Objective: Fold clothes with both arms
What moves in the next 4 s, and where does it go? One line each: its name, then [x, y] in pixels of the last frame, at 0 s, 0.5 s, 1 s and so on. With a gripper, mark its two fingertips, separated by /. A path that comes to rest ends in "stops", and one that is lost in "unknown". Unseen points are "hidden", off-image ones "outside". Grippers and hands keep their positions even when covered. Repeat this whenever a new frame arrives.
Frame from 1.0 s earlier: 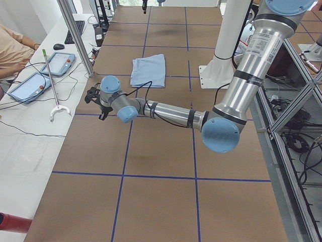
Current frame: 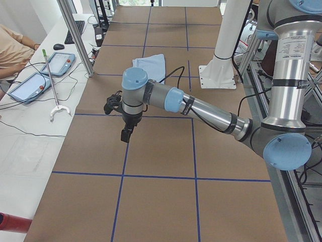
robot's left gripper: [131, 143]/[139, 128] [144, 154]/[152, 138] [147, 158]/[153, 142] [142, 164]/[150, 148] [136, 166]/[144, 150] [131, 167]/[141, 151] [131, 165]/[140, 150] stops

